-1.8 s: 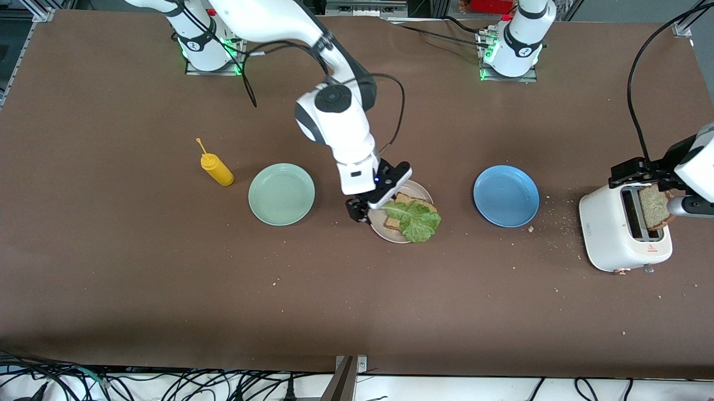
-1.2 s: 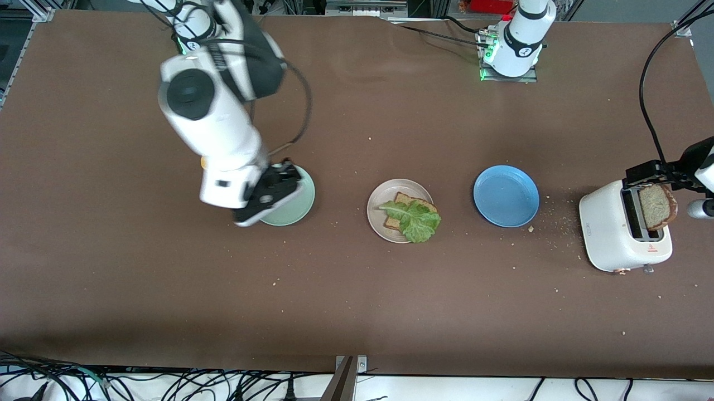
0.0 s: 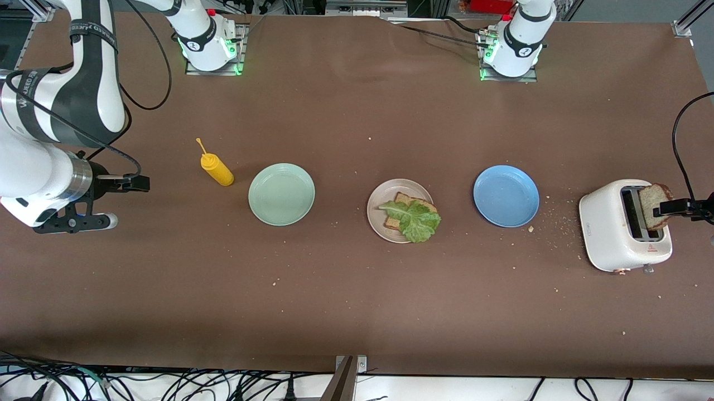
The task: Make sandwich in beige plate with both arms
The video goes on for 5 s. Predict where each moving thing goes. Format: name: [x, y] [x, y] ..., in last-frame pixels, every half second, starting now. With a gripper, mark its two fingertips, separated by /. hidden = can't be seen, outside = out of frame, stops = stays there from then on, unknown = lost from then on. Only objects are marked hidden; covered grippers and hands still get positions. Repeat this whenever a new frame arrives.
toasted bread slice: [654, 208] [654, 208] [654, 206] [628, 197] [591, 185] [488, 181] [425, 198] [416, 208] stops
robot's left gripper: [657, 213]/[692, 216] [654, 206]/[674, 207] [655, 204]/[659, 205] [675, 183]/[679, 183] [608, 178]/[611, 179] [492, 176]/[494, 177] [433, 198]/[434, 199] [424, 210]/[426, 211] [420, 209]/[422, 210] [424, 209]/[430, 216] [429, 207]/[441, 224]
robot's right gripper: [104, 190]/[144, 187] [105, 191]/[145, 188] [111, 193]/[150, 191] [109, 194]/[149, 191] [106, 192]/[145, 189] [94, 191]/[133, 187] [88, 184]/[127, 182] [92, 186]/[131, 184] stops

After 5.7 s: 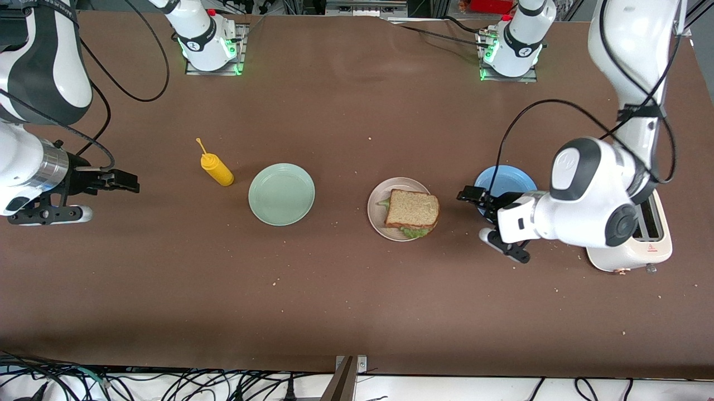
robot's left gripper: [461, 196]/[486, 212] [509, 183]/[547, 198] [544, 162]/[587, 174] [573, 127]/[618, 134] [565, 127]/[610, 134] [570, 131]/[615, 136] [563, 131]/[607, 137] stops

